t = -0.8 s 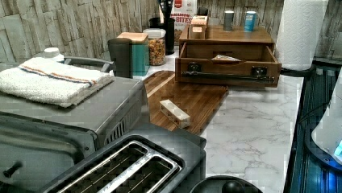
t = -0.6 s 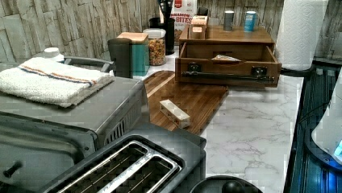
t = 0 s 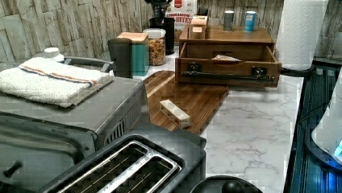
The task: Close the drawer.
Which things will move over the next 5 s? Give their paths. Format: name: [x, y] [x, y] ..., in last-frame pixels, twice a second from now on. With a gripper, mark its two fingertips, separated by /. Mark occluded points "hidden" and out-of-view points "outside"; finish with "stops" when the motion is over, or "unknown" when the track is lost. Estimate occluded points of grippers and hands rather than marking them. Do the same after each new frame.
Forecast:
wooden drawer with black handle: [227, 65] [227, 65] [227, 65] [227, 65] [227, 65] [227, 65] [227, 64] [227, 61] [226, 57] [226, 54] [226, 54]
black robot gripper: [162, 29]/[160, 28] [164, 45]/[162, 43] [174, 59]/[172, 58] [184, 74]/[182, 72] [206, 87]/[204, 85] [223, 92]/[221, 91] [224, 89]/[221, 87] [222, 85]/[220, 83] [222, 76]/[220, 74] [222, 67]/[220, 66] [221, 67]/[219, 66]

